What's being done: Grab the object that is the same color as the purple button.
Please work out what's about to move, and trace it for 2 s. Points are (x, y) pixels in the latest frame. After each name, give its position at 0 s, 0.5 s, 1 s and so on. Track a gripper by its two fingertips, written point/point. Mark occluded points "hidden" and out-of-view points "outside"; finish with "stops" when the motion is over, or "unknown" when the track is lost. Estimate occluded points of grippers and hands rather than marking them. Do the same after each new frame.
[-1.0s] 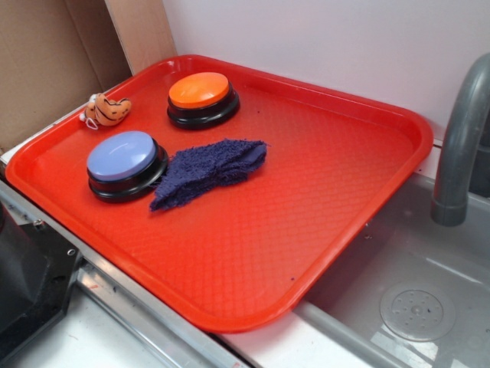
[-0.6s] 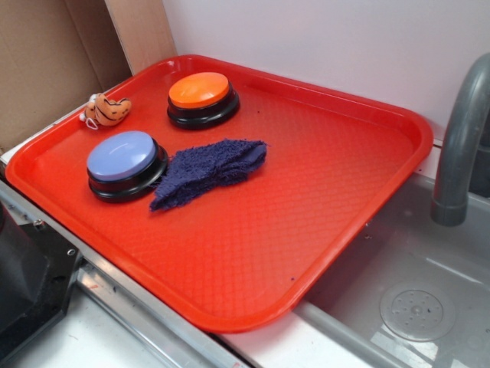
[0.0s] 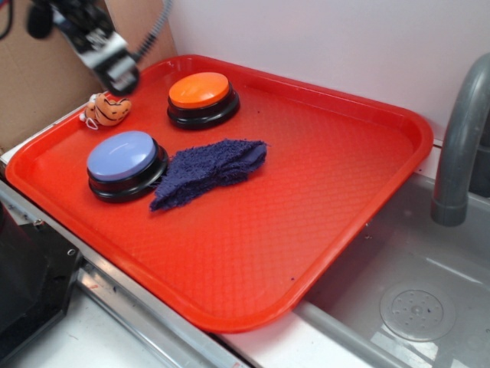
dark purple cloth: (207, 173) (208, 173) (208, 174) (211, 177) (197, 182)
robot's right gripper: (99, 49)/(129, 79) (194, 111)/(221, 145) (221, 148)/(249, 182) (231, 159)/(252, 180) (217, 157)/(235, 172)

